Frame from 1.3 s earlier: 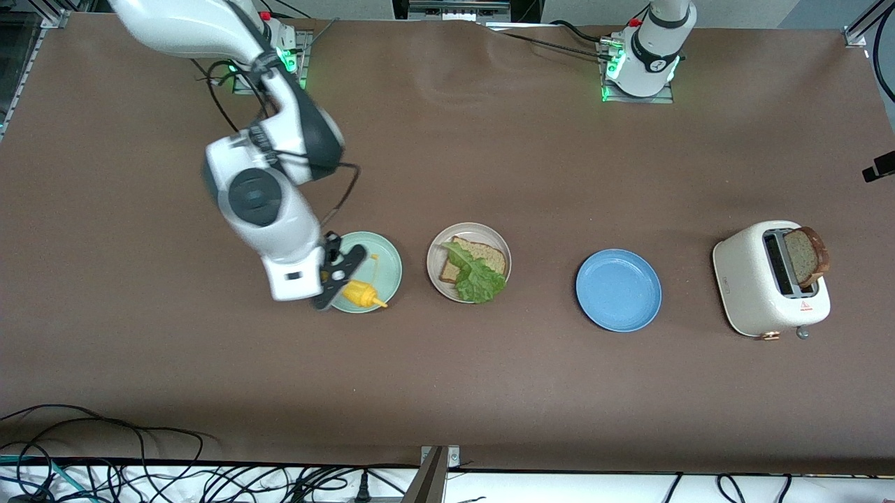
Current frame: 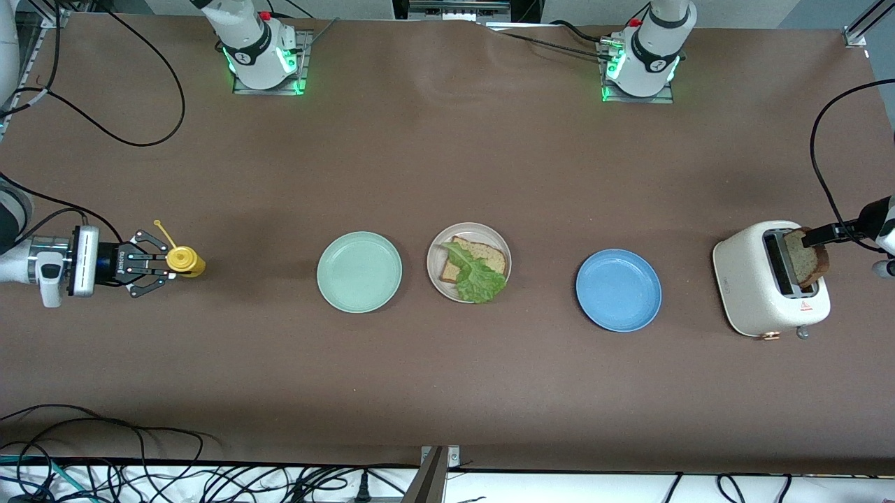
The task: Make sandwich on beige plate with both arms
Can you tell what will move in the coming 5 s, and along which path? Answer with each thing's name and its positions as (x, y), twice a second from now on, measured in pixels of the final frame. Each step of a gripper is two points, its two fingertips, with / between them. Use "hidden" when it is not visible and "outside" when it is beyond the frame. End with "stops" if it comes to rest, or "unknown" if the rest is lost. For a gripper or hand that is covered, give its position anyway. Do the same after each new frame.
yellow mustard bottle: (185, 260) (201, 260) (208, 257) (213, 257) stops
slice of bread: (804, 257) (804, 257) (809, 258) (822, 234) (735, 221) (614, 213) (510, 199) (475, 218) (465, 241) (462, 259) (468, 264)
robot's left gripper: (806, 242)/(851, 235) (804, 243)/(831, 239) (813, 244)/(819, 244) (847, 211)/(852, 211) (753, 199)/(756, 199) (616, 198)/(619, 199) (525, 185)/(527, 186) (490, 203)/(492, 203) (481, 234)/(482, 235) (474, 245)/(476, 245) (488, 255)/(495, 257)
robot's right gripper: (192, 270)/(192, 261) (212, 271)/(213, 263) (221, 268)/(222, 260) (226, 268)/(226, 260) (228, 267)/(229, 260) (227, 270)/(229, 258) (224, 276)/(227, 251) (206, 279)/(210, 243) (178, 276)/(180, 238) (133, 270)/(136, 230) (101, 266)/(112, 225)

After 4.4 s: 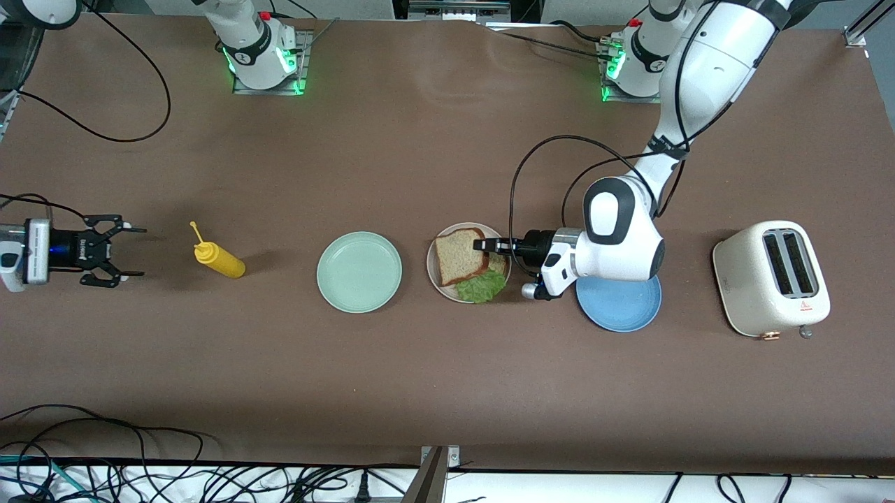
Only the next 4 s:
robot's left gripper: (475, 244)/(477, 244) (483, 253)/(487, 254) (495, 255)/(513, 260) (537, 268)/(557, 273) (655, 253)/(694, 272) (754, 172)/(811, 192) (787, 133)/(851, 140) (780, 134)/(839, 135) (777, 136)/(836, 137)
robot's right gripper: (144, 271)/(146, 232) (110, 269)/(117, 228) (83, 254)/(104, 214) (61, 237)/(100, 207) (54, 205)/(108, 193) (45, 183)/(101, 185) (44, 190)/(98, 194) (49, 191)/(102, 196) (52, 187)/(105, 191)

